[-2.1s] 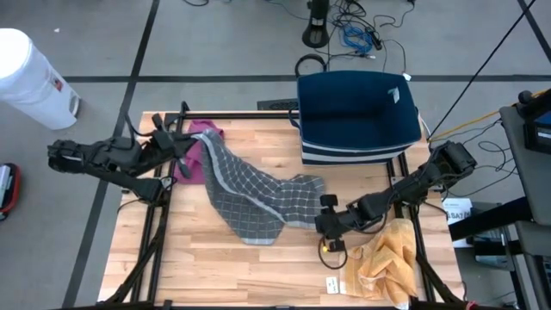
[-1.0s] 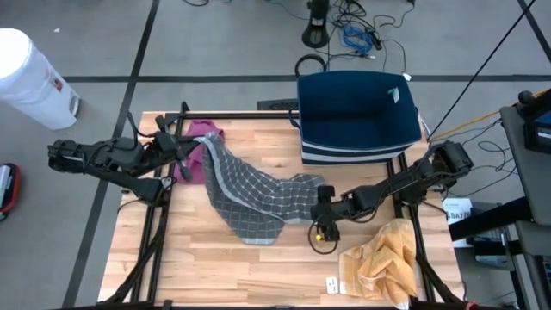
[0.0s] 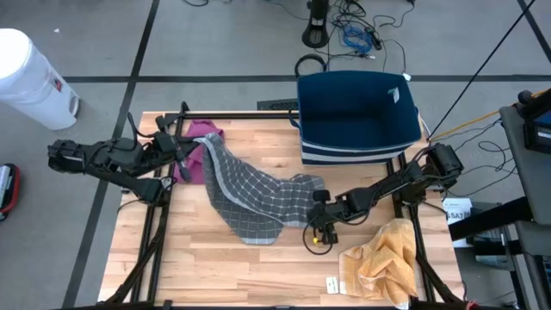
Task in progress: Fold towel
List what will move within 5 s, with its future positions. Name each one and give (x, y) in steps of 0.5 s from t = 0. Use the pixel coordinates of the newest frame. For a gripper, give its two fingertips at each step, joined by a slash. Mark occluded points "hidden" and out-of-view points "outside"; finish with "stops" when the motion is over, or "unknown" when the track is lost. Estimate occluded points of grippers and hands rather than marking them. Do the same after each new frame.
grey checkered towel: (257, 195) (257, 194) (258, 192) (266, 189) (275, 185) (284, 181) (285, 185) (284, 191) (283, 198) (286, 180) (284, 167)
robot's left gripper: (208, 137)/(208, 137) (208, 137)/(208, 137) (207, 136)/(207, 136) (205, 130)/(205, 130) (184, 128)/(184, 129) (178, 146)/(178, 146) (166, 180)/(166, 180) (154, 201)/(154, 202) (181, 143)/(181, 143) (189, 135)/(189, 135) (188, 109)/(188, 109)
robot's right gripper: (314, 223)/(313, 217) (317, 216)/(317, 216) (324, 199)/(324, 199) (346, 170)/(346, 170) (389, 155)/(389, 155) (393, 157)/(393, 157) (389, 182)/(389, 182) (387, 183)/(387, 183) (375, 162)/(375, 162) (367, 154)/(367, 154) (372, 126)/(372, 126)

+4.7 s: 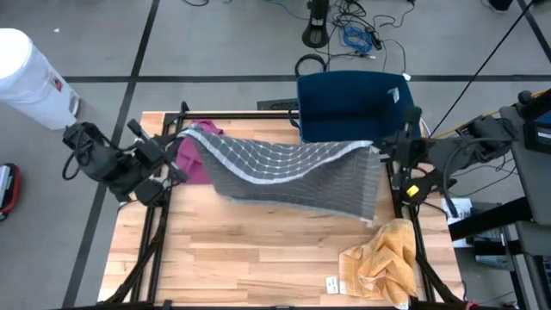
grey checkered towel: (288, 171) (282, 164) (275, 189) (269, 226) (280, 236) (281, 227) (282, 217) (283, 212) stops
robot's left gripper: (190, 127)/(190, 127) (187, 98)/(187, 98) (198, 133)/(198, 133) (165, 207)/(165, 207) (192, 142)/(192, 142) (208, 151)/(208, 151) (215, 148)/(215, 148) (216, 135)/(216, 135) (239, 141)/(239, 141) (223, 131)/(223, 131) (224, 132)/(224, 132)
robot's right gripper: (367, 141)/(367, 141) (376, 119)/(376, 119) (368, 158)/(368, 158) (380, 209)/(380, 209) (359, 175)/(359, 175) (344, 190)/(344, 190) (344, 187)/(344, 187) (358, 159)/(358, 159) (361, 165)/(361, 165) (361, 185)/(361, 185) (354, 215)/(354, 215)

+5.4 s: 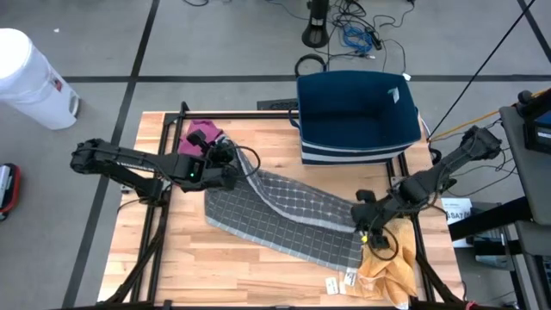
robot's right gripper: (355, 233)/(355, 233) (349, 252)/(349, 252) (347, 267)/(347, 267) (349, 267)/(349, 266) (350, 273)/(347, 262) (355, 272)/(352, 258) (359, 237)/(357, 222) (369, 239)/(368, 225) (369, 235)/(368, 225) (367, 231)/(366, 225) (368, 224)/(368, 222)

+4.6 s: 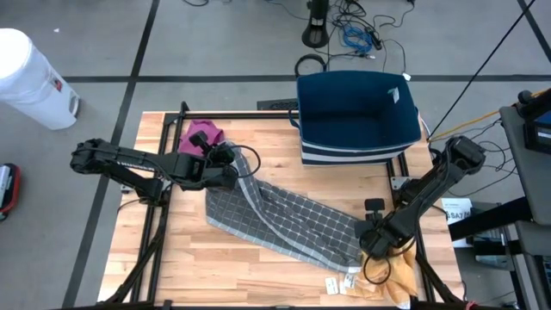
robot's left gripper: (226, 142)/(226, 142) (226, 142)/(226, 142) (226, 142)/(226, 142) (226, 142)/(226, 142) (226, 142)/(226, 142) (226, 142)/(226, 142) (226, 142)/(226, 142) (226, 142)/(226, 142) (226, 142)/(226, 142) (226, 143)/(226, 143) (220, 154)/(220, 154)
robot's right gripper: (366, 231)/(366, 225) (370, 221)/(370, 221) (371, 220)/(371, 220) (371, 230)/(371, 223) (367, 234)/(366, 226) (362, 234)/(362, 229) (366, 219)/(366, 219) (374, 218)/(374, 217) (375, 217)/(377, 205) (344, 223)/(346, 211) (343, 217)/(344, 209)

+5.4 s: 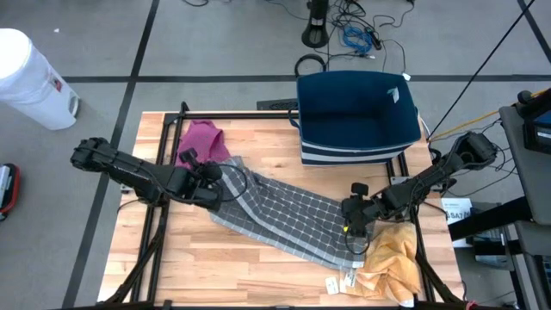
robot's left gripper: (212, 167)/(212, 167) (193, 190)/(193, 190) (179, 207)/(179, 207) (182, 202)/(184, 204) (187, 193)/(192, 201) (221, 202)/(224, 211) (241, 190)/(244, 199) (250, 184)/(252, 193) (252, 184)/(254, 193) (257, 177)/(259, 185) (280, 173)/(281, 181)
robot's right gripper: (345, 215)/(346, 207) (347, 210)/(348, 202) (348, 211)/(349, 203) (348, 210)/(350, 202) (351, 208)/(353, 201) (341, 204)/(343, 196) (350, 204)/(353, 197) (359, 208)/(363, 201) (358, 210)/(362, 205) (357, 213)/(357, 213) (346, 212)/(346, 212)

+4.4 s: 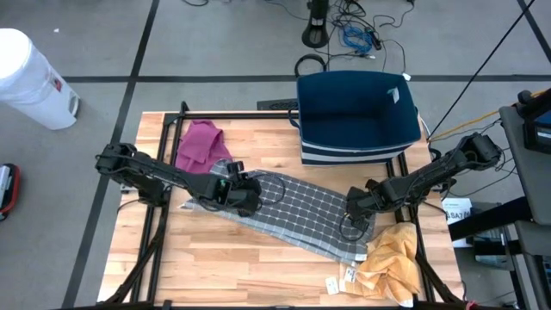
grey checkered towel: (287, 213) (286, 214) (285, 215) (285, 216) (285, 217) (283, 218) (281, 219) (279, 222) (279, 227) (288, 226) (290, 207)
robot's left gripper: (254, 178)/(256, 187) (277, 172)/(277, 181) (295, 170)/(294, 179) (303, 181)/(300, 190) (322, 188)/(318, 196) (325, 198)/(319, 206) (324, 204)/(318, 211) (317, 219)/(310, 225) (310, 219)/(308, 221) (307, 212)/(307, 213) (300, 175)/(300, 175)
robot's right gripper: (357, 211)/(357, 211) (349, 212)/(349, 212) (348, 218)/(348, 218) (349, 218)/(349, 218) (347, 223)/(347, 223) (346, 225)/(346, 225) (337, 227)/(337, 227) (333, 226)/(333, 226) (333, 234)/(333, 234) (343, 240)/(343, 240) (359, 228)/(359, 228)

